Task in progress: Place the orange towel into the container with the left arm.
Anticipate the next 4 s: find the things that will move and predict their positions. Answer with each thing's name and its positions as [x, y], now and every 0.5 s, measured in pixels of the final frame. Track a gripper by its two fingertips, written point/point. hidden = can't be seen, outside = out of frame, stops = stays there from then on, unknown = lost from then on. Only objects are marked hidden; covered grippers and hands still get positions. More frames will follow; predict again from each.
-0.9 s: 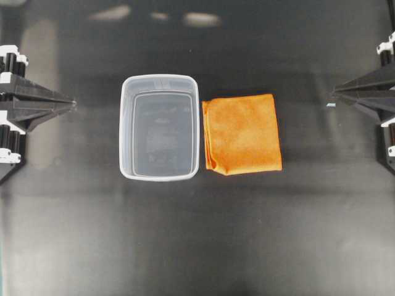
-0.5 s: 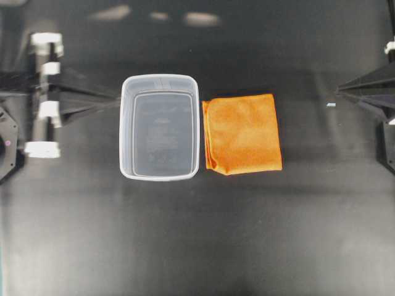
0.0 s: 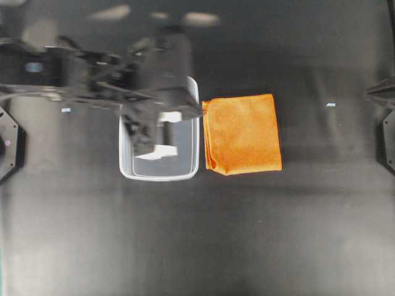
orange towel: [243, 134] [243, 134] [243, 134] [243, 139] [219, 138] [178, 134] [160, 131] [159, 131] [162, 136]
left gripper: [202, 110]/[202, 114] [243, 105]/[238, 136] [248, 107]/[245, 138] [244, 124]/[243, 138] [217, 130]/[217, 134] [174, 121]/[173, 126] [153, 117]/[151, 121] [152, 113]/[150, 123] [156, 101]/[149, 136]
right gripper: [366, 91]/[365, 96] [364, 78]/[365, 112] [364, 73]/[365, 113] [365, 70]/[367, 110] [366, 67]/[368, 108] [365, 65]/[367, 105] stops

